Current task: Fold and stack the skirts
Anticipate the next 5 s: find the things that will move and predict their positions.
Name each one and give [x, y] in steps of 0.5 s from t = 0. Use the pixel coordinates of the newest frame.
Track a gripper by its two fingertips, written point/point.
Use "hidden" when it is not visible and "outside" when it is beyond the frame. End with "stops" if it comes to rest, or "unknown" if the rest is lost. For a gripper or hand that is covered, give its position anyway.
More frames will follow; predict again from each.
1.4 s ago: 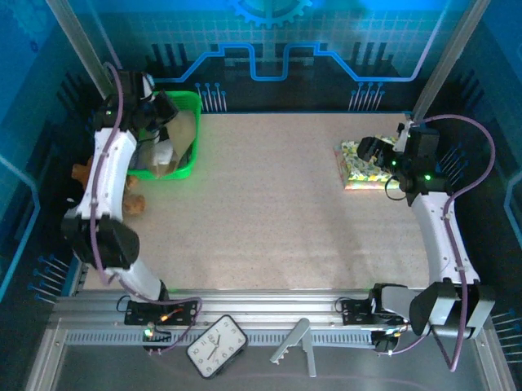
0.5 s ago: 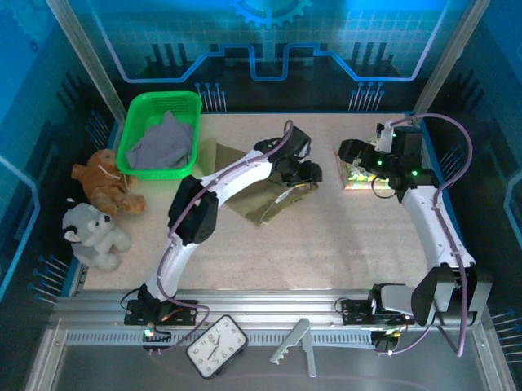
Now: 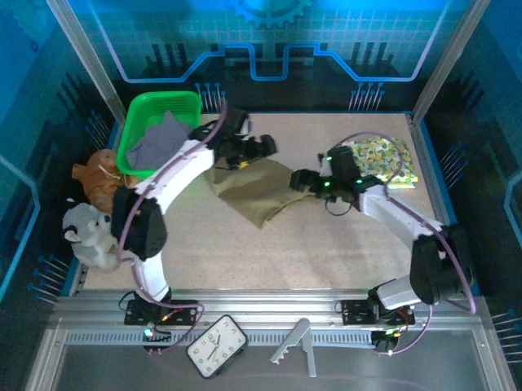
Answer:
olive khaki skirt: [254, 185] [256, 185] [259, 185] [263, 189] [265, 200] [264, 207] [265, 207] [268, 207] [271, 208] [266, 200] [256, 187]
robot's left gripper: [249, 162]/[275, 152] [206, 183]/[230, 168] [202, 183]/[227, 168] [210, 179]/[234, 166] [233, 195]/[256, 185] [223, 217]/[246, 201] [196, 208]/[218, 190] [193, 210]/[215, 192] [197, 211]/[216, 199] [213, 208]/[220, 204] [203, 182]/[203, 182]
robot's right gripper: [292, 183]/[314, 189] [269, 204]/[282, 207] [311, 185]/[311, 185] [307, 223]/[308, 223] [310, 219]/[311, 219] [315, 194]/[327, 196] [312, 201]/[322, 203] [311, 202]/[316, 202] [323, 199]/[324, 199] [319, 202]/[319, 202] [328, 172]/[329, 172]

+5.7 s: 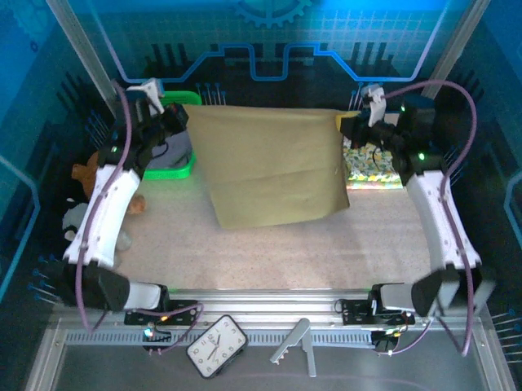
olive khaki skirt: [271, 164] [265, 100] [265, 140] [264, 171] [264, 172] [260, 175] [260, 175] [258, 178] [250, 190] stops
robot's left gripper: [183, 108]/[184, 108] [180, 73]/[180, 73] [150, 205]/[171, 187] [196, 184]/[217, 166] [211, 181]/[234, 168] [195, 224]/[219, 209] [209, 188]/[232, 172] [205, 210]/[227, 194] [187, 241]/[206, 220] [178, 249]/[186, 237] [186, 232]/[188, 229]
robot's right gripper: [338, 118]/[339, 117] [331, 94]/[331, 93] [309, 218]/[322, 190] [303, 172]/[327, 166] [282, 183]/[305, 188] [280, 193]/[304, 200] [274, 194]/[297, 202] [270, 204]/[292, 214] [277, 207]/[300, 218] [286, 207]/[309, 220] [292, 221]/[312, 233]

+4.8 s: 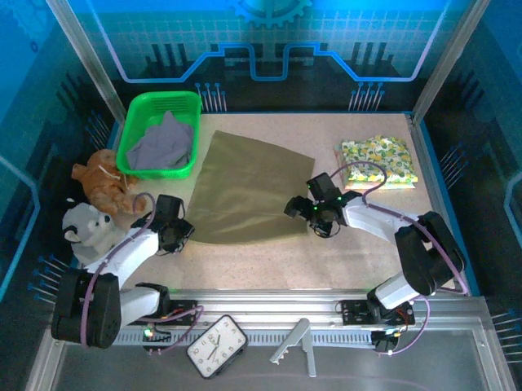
olive khaki skirt: [249, 190] [250, 188] [250, 188] [250, 188] [250, 189] [250, 190] [252, 186] [254, 179] [254, 174] [254, 165] [254, 157]
robot's left gripper: [184, 241]/[189, 233] [186, 225]/[186, 225] [185, 228]/[186, 228] [186, 229]/[186, 228] [186, 229]/[186, 228] [176, 219]/[176, 218] [184, 197]/[184, 197] [198, 148]/[198, 148] [206, 138]/[207, 138] [209, 128]/[209, 127] [205, 134]/[205, 133]
robot's right gripper: [289, 214]/[312, 228] [296, 226]/[310, 236] [298, 231]/[308, 239] [299, 233]/[305, 238] [297, 233]/[303, 238] [305, 226]/[305, 227] [322, 214]/[322, 215] [317, 179]/[317, 179] [314, 170]/[315, 170] [310, 151]/[310, 151] [310, 147]/[310, 147]

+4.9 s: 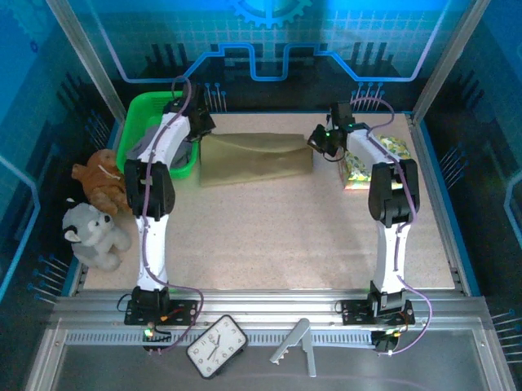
olive khaki skirt: [254, 157] [254, 155] [254, 155] [256, 159] [262, 189] [260, 211] [260, 211] [260, 211] [261, 209] stops
robot's left gripper: [205, 131]/[205, 131] [200, 123]/[206, 119] [209, 138]/[228, 121] [229, 161]/[248, 145] [230, 210]/[252, 195] [214, 173]/[241, 168] [207, 182]/[229, 176] [211, 184]/[225, 177] [213, 178]/[213, 177] [207, 181]/[220, 175] [203, 182]/[216, 176]
robot's right gripper: [310, 144]/[310, 144] [304, 130]/[307, 132] [289, 129]/[307, 142] [277, 145]/[296, 157] [290, 194]/[309, 209] [306, 185]/[326, 186] [314, 203]/[327, 200] [315, 205]/[324, 203] [318, 198]/[318, 198] stops

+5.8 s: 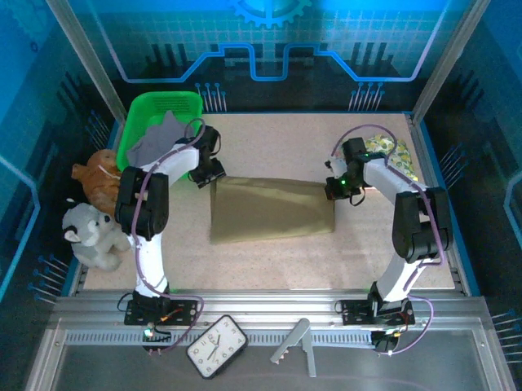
olive khaki skirt: [271, 209] [270, 209] [269, 208] [264, 208] [259, 208] [262, 205] [264, 204] [268, 203] [266, 199] [257, 201] [254, 202]
robot's left gripper: [207, 183]/[220, 177] [219, 185]/[227, 181] [215, 180]/[215, 180] [197, 189]/[207, 184] [211, 186]/[236, 173] [251, 190]/[272, 176] [269, 183]/[288, 168] [284, 170]/[302, 157] [227, 182]/[250, 169] [218, 208]/[227, 202] [223, 209]/[225, 208]
robot's right gripper: [328, 196]/[329, 196] [328, 197]/[328, 197] [326, 193]/[327, 193] [307, 180]/[312, 180] [318, 201]/[339, 211] [309, 205]/[323, 218] [317, 216]/[318, 217] [319, 215]/[320, 216] [316, 183]/[317, 183] [261, 202]/[262, 201] [251, 216]/[252, 214]

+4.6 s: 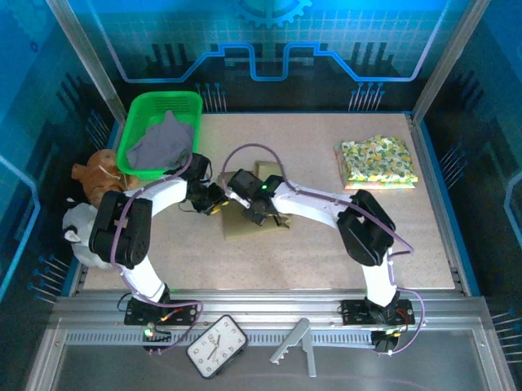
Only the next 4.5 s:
olive khaki skirt: [254, 201] [254, 202] [254, 203] [253, 201] [262, 202] [265, 202] [265, 202] [266, 202] [267, 201] [265, 197]
robot's left gripper: [220, 208]/[227, 203] [224, 209]/[225, 209] [222, 208]/[223, 208] [223, 201]/[226, 199] [244, 181]/[248, 179] [240, 165]/[262, 158] [217, 194]/[241, 182] [225, 200]/[240, 189] [233, 196]/[243, 189] [230, 195]/[232, 193]
robot's right gripper: [258, 209]/[259, 208] [248, 217]/[249, 216] [246, 209]/[254, 200] [267, 193]/[268, 193] [268, 215]/[271, 215] [283, 191]/[310, 198] [285, 184]/[304, 179] [274, 189]/[283, 185] [277, 177]/[278, 177] [271, 174]/[271, 174]

